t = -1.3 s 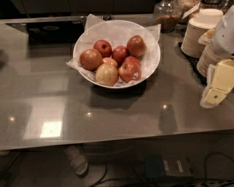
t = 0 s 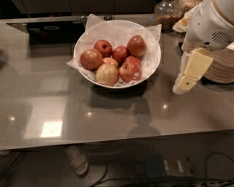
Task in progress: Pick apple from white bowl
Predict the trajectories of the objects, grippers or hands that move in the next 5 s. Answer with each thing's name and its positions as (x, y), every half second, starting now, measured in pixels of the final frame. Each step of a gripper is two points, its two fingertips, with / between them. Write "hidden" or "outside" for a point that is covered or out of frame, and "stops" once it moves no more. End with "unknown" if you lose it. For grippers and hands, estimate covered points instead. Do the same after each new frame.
robot gripper: (178, 91)/(175, 28) (158, 87)/(152, 25) (146, 84)/(139, 23) (135, 81)/(129, 22) (118, 77)/(113, 24) (102, 74)/(97, 25) (92, 67)/(89, 31) (92, 67)/(89, 32) (91, 68)/(89, 34) (90, 69)/(89, 37) (89, 70)/(88, 40)

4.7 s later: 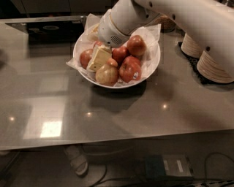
large red-yellow apple: (91, 60) (91, 60) (91, 60) (91, 60) (91, 61) (91, 61) (90, 61) (90, 59) (91, 57) (95, 56) (106, 51)
small red apple: (103, 49) (103, 49) (103, 49) hidden hidden hidden hidden hidden hidden hidden (95, 54)
dark red apple: (121, 55) (121, 55) (121, 55) (120, 55) (120, 54) (119, 55) (118, 55) (117, 56) (116, 56) stops
tall red apple: (136, 46) (136, 46) (136, 46) (136, 46) (136, 46) (135, 46) (134, 46) (133, 46) (131, 46) (130, 46) (129, 47)
orange-red apple: (109, 65) (109, 65) (109, 65) (109, 65) (109, 65) (109, 65) (109, 66) (107, 66) (106, 67) stops
robot gripper: (90, 70)/(89, 38) (89, 71)/(88, 41) (88, 71)/(87, 43) (89, 75)/(87, 49) (88, 76)/(87, 51) (88, 75)/(87, 51) (88, 75)/(87, 51) (87, 71)/(86, 48) (87, 68)/(86, 45) (89, 65)/(88, 43) (101, 59)/(100, 37)

